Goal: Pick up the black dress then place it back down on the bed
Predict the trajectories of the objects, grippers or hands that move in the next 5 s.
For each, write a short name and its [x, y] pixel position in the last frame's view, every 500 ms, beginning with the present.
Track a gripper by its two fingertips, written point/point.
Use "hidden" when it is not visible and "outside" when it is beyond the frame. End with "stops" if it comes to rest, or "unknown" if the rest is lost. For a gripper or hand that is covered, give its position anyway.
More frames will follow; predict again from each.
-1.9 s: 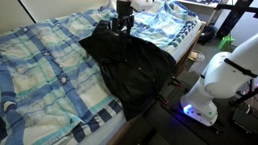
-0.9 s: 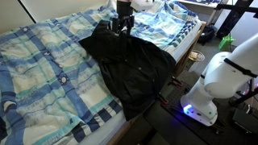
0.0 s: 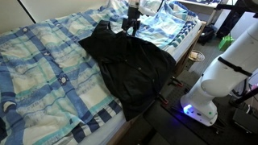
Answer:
black dress: [129, 66] [129, 66] [129, 66] [129, 66] [129, 66] [129, 66] [129, 66] [128, 65] [126, 60] [125, 56] [126, 55]
gripper: [133, 36]/[125, 37] [137, 35]/[132, 36] [139, 32]/[134, 33] [137, 33]/[135, 36] [135, 33]/[133, 37] [131, 39]/[130, 42] [127, 41]/[126, 43] [122, 38]/[122, 38] [118, 28]/[118, 28] [115, 17]/[116, 17] [116, 14]/[116, 14]

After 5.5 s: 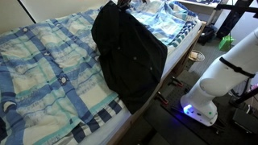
black dress: [127, 54] [130, 56] [132, 57] [136, 59] [138, 59] [140, 58] [141, 57] [135, 45] [131, 33] [123, 24] [122, 32]
gripper: [116, 12]/[116, 13] [118, 14]/[118, 14] [123, 16]/[123, 16] [128, 18]/[128, 19] [140, 19]/[140, 19] [141, 19]/[141, 19] [138, 18]/[138, 19] outside outside outside outside

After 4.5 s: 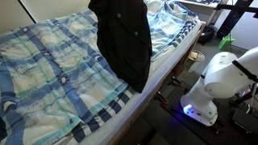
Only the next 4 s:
black dress: [123, 23] [122, 32] [120, 41] [120, 51] [122, 60] stops
gripper: outside outside outside [112, 18]/[112, 19] [127, 43]/[127, 44] [135, 59]/[136, 60] [134, 55]/[138, 62] [134, 41]/[141, 53] [135, 30]/[142, 43]

